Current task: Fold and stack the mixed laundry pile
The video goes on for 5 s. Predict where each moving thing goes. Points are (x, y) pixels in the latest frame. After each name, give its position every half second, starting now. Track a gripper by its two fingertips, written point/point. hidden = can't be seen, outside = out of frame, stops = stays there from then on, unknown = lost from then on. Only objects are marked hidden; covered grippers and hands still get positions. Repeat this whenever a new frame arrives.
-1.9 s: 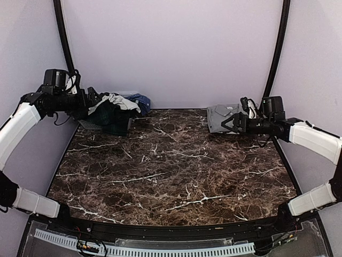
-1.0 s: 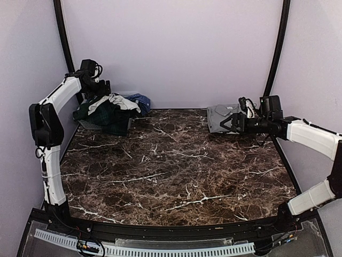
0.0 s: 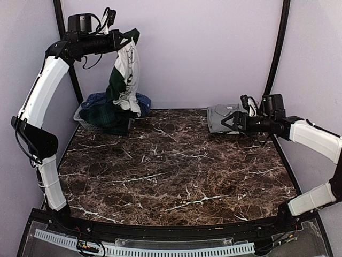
white T-shirt with dark green sleeves: (125, 76) (135, 111) (147, 140) (162, 154) (177, 168) (179, 171) (179, 171) (179, 171) (181, 171) (180, 174) (178, 180)
robot's left gripper: (130, 40)/(130, 40) (137, 36)/(137, 36) (131, 55)/(132, 55) (213, 123)/(220, 132) (147, 124)/(158, 130) (137, 159)/(148, 162) (129, 165)/(144, 168) (133, 162)/(143, 164) (153, 157)/(154, 157) (167, 210)/(167, 220) (142, 132)/(153, 134)
robot's right gripper: (222, 122)/(234, 126) (224, 120)/(235, 124) (225, 120)/(236, 125) (235, 117)/(247, 122) (229, 129)/(240, 132) (218, 149)/(229, 151) (217, 150)/(228, 151) (217, 148)/(228, 149) (218, 145)/(229, 146) (218, 142)/(230, 144) (211, 144)/(222, 146)

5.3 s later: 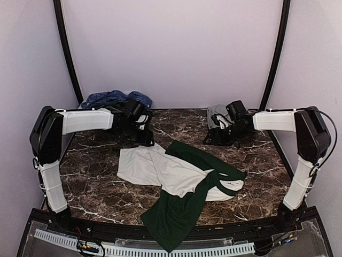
white T-shirt with dark green sleeves: (177, 183) (178, 183) (179, 183) (176, 186) (174, 186) (175, 186) (176, 185) (176, 181) (174, 172) (172, 144) (186, 120)
robot's left gripper: (143, 143)/(154, 145) (150, 152)/(156, 152) (144, 160)/(144, 160) (129, 207)/(135, 208) (123, 143)/(135, 142) (139, 138)/(150, 140) (140, 138)/(149, 141) (146, 141)/(146, 141) (127, 121)/(127, 121) (109, 89)/(110, 89) (92, 57)/(92, 57)
robot's right gripper: (203, 143)/(214, 144) (197, 149)/(208, 149) (195, 149)/(205, 149) (188, 146)/(197, 144) (186, 151)/(190, 149) (194, 146)/(194, 146) (205, 133)/(206, 133) (214, 129)/(214, 129) (232, 111)/(232, 111) (252, 75)/(253, 75) (282, 46)/(282, 46)

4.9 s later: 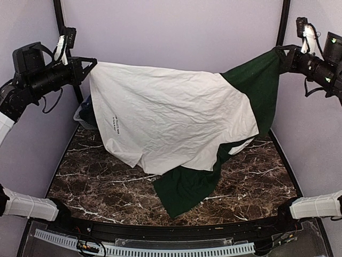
white T-shirt with dark green sleeves: (184, 120) (198, 119) (192, 132) (187, 162) (183, 180) (182, 180) (179, 186) stops
robot's left gripper: (96, 61)/(96, 61) (80, 47)/(81, 47) (51, 34)/(50, 35) (115, 107)/(115, 107) (122, 131)/(123, 131) (120, 123)/(120, 123) (120, 123)/(121, 124) (121, 125)/(122, 125) (123, 124)/(123, 124) (124, 125)/(124, 125) (121, 125)/(121, 125)
robot's right gripper: (276, 48)/(277, 48) (310, 27)/(310, 27) (340, 11)/(340, 11) (247, 85)/(247, 85) (226, 108)/(227, 108) (215, 102)/(216, 102) (171, 156)/(178, 149) (206, 136)/(213, 132) (208, 159)/(213, 152) (208, 169)/(210, 166) (215, 147)/(215, 147)

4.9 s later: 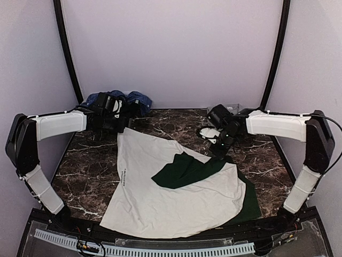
white T-shirt with dark green sleeves: (177, 187) (177, 187) (177, 187) (177, 187) (177, 187) (177, 187) (177, 187) (180, 170) (188, 138) (191, 115) (189, 131)
robot's left gripper: (122, 125)/(122, 125) (121, 125)/(121, 125) (122, 125)/(122, 125) (122, 125)/(122, 125) (123, 125)/(123, 125) (123, 125)/(123, 125) (122, 124)/(123, 124) (111, 113)/(111, 113) (105, 92)/(105, 92) (76, 62)/(76, 62) (60, 47)/(60, 47)
robot's right gripper: (214, 153)/(215, 153) (206, 170)/(209, 164) (200, 170)/(202, 164) (200, 172)/(201, 169) (199, 172)/(200, 166) (197, 175)/(198, 172) (205, 155)/(205, 155) (240, 118)/(240, 117) (262, 80)/(262, 80) (302, 53)/(303, 53) (334, 40)/(334, 40)

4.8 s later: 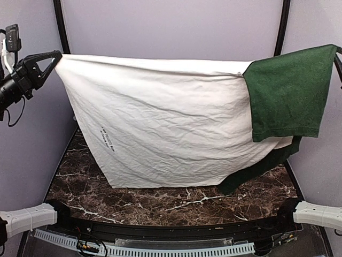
white T-shirt with dark green sleeves: (193, 116) (182, 155) (177, 168) (176, 171) (178, 166) (178, 168) (178, 170) (178, 170) (176, 171) (172, 175) (170, 176)
robot's left gripper: (62, 53)/(62, 53) (87, 66)/(87, 66) (114, 126)/(114, 126) (113, 118)/(113, 118) (124, 119)/(124, 119) (116, 120)/(127, 121) (105, 166)/(114, 164) (108, 181)/(116, 180) (107, 186)/(108, 186) (95, 191)/(95, 191) (91, 153)/(107, 143)
robot's right gripper: (327, 45)/(327, 45) (278, 69)/(278, 69) (236, 125)/(236, 125) (227, 114)/(227, 114) (231, 110)/(231, 109) (230, 119)/(230, 119) (230, 120)/(230, 120) (230, 120)/(230, 120) (230, 120)/(230, 120) (230, 121)/(230, 121) (229, 123)/(229, 123)

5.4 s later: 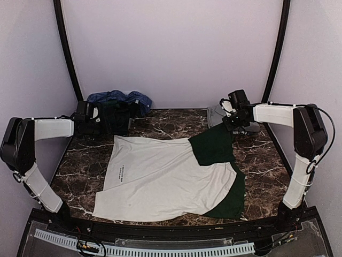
robot's left gripper: (107, 131)/(114, 128) (114, 135)/(121, 133) (115, 133)/(121, 131) (114, 134)/(120, 132) (113, 136)/(119, 134) (110, 135)/(115, 133) (112, 139)/(117, 136) (117, 135)/(118, 135) (117, 134)/(117, 134) (110, 126)/(110, 126) (103, 130)/(103, 130)

